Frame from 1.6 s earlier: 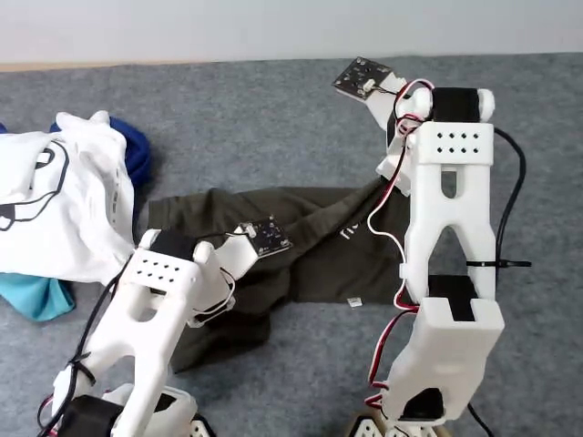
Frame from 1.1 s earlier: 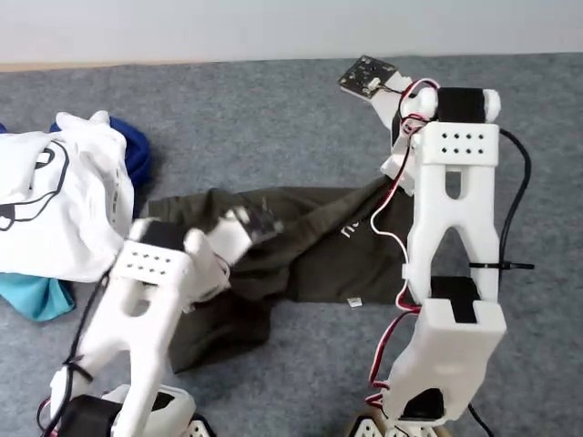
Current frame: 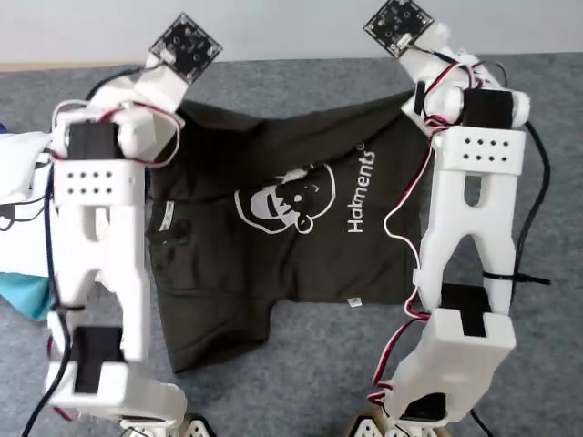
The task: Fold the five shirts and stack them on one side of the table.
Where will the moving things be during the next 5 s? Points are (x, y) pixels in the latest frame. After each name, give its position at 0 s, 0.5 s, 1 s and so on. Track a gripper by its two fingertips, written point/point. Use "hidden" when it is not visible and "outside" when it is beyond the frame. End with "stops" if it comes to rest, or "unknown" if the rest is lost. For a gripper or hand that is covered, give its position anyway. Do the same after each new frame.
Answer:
dark olive T-shirt: (275, 224) (274, 234) (272, 244) (271, 253) (271, 256) (271, 259) (272, 238) (273, 220) (273, 216) (273, 233) (273, 254)
left gripper: (175, 118)/(169, 114) (170, 150)/(165, 146) (166, 181)/(160, 178) (160, 214)/(154, 212) (152, 252)/(146, 251) (144, 291)/(138, 290) (129, 221)/(123, 219) (119, 161)/(114, 159) (133, 151)/(127, 148) (140, 170)/(134, 167) (137, 223)/(132, 221)
right gripper: (415, 95)/(421, 97) (408, 125)/(414, 128) (401, 156)/(407, 158) (395, 186)/(401, 187) (395, 212)/(401, 213) (395, 239)/(401, 239) (409, 157)/(414, 159) (415, 87)/(420, 90) (396, 76)/(401, 79) (391, 116)/(397, 119) (401, 175)/(406, 178)

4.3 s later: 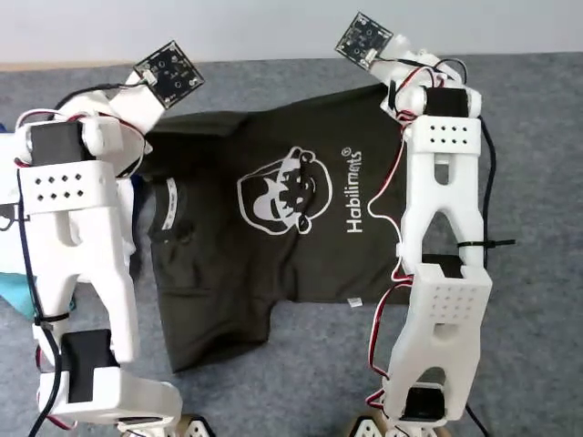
dark olive T-shirt: (273, 221) (273, 251) (271, 258) (270, 261) stops
left gripper: (142, 151)/(137, 148) (137, 198)/(131, 196) (138, 260)/(132, 259) (146, 313)/(139, 312) (150, 325)/(144, 324) (154, 328)/(138, 329) (154, 330)/(133, 335) (126, 332)/(100, 341) (65, 332)/(43, 339) (32, 351)/(13, 363) (32, 351)/(13, 363)
right gripper: (387, 86)/(393, 88) (397, 162)/(403, 165) (406, 195)/(412, 197) (406, 253)/(412, 254) (406, 271)/(412, 272) (403, 264)/(418, 268) (398, 245)/(418, 254) (381, 244)/(402, 254) (340, 260)/(362, 266) (291, 295)/(312, 296) (277, 330)/(298, 327)

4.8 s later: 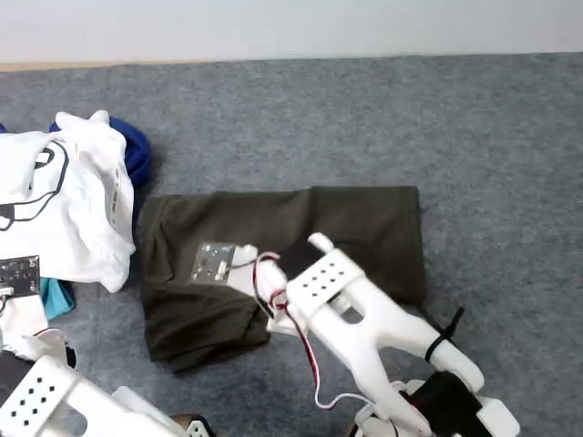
right gripper: (287, 326)/(308, 324) (263, 335)/(284, 330) (239, 344)/(260, 337) (224, 350)/(246, 341) (226, 352)/(244, 345) (225, 356)/(238, 351) (220, 363)/(227, 360) (216, 354)/(223, 351) (218, 346)/(224, 343) (221, 316)/(228, 314) (225, 285)/(231, 283)

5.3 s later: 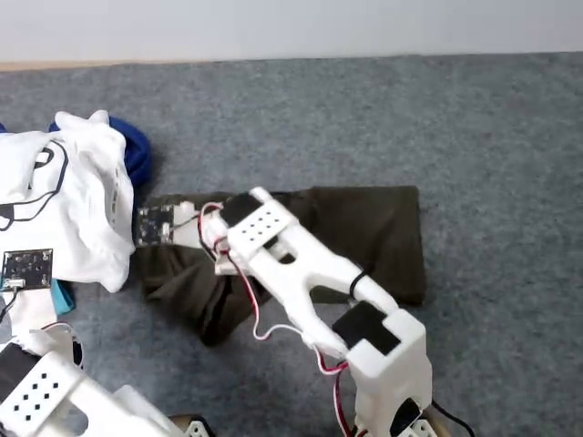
right gripper: (227, 269)/(233, 269) (224, 260)/(233, 260) (220, 251)/(232, 252) (217, 242)/(231, 243) (198, 261)/(214, 259) (179, 280)/(197, 275) (180, 296)/(197, 289) (178, 304)/(195, 295) (173, 300)/(191, 292) (170, 301)/(189, 292) (173, 309)/(187, 301)

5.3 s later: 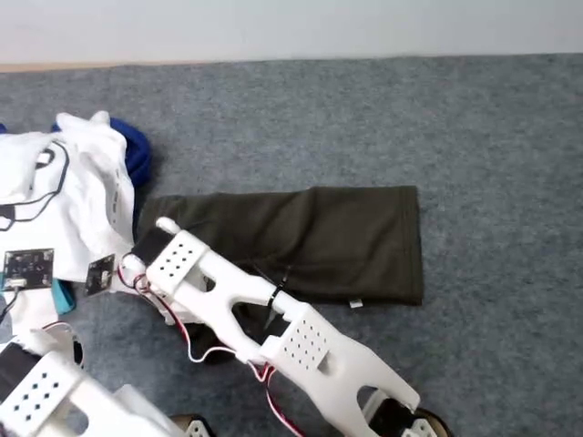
left gripper: (42, 346)/(22, 357) (40, 347)/(20, 358) (40, 347)/(20, 358) (42, 347)/(22, 358) (44, 348)/(24, 359) (35, 344)/(17, 355) (18, 335)/(3, 348) outside outside outside outside
right gripper: (177, 311)/(184, 308) (180, 295)/(188, 292) (184, 278)/(194, 276) (185, 253)/(202, 253) (197, 236)/(215, 240) (208, 244)/(226, 248) (222, 243)/(240, 249) (240, 246)/(258, 255) (222, 279)/(240, 284) (212, 289)/(229, 290) (214, 291)/(224, 291)

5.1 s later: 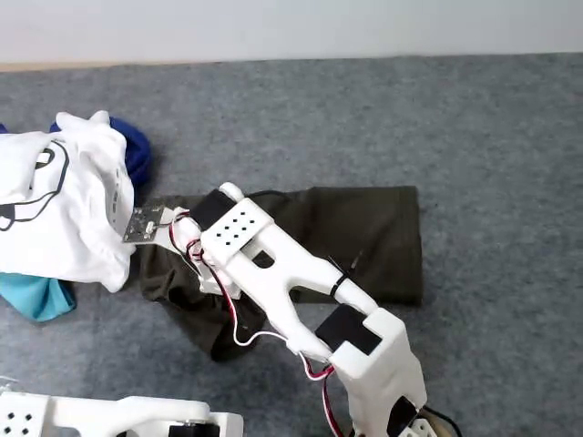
right gripper: (214, 291)/(223, 291) (208, 305)/(215, 303) (227, 258)/(234, 259) (239, 235)/(253, 240) (214, 251)/(231, 255) (182, 283)/(200, 283) (176, 277)/(194, 276) (189, 229)/(208, 233) (193, 256)/(211, 257) (185, 277)/(203, 276) (183, 274)/(198, 272)

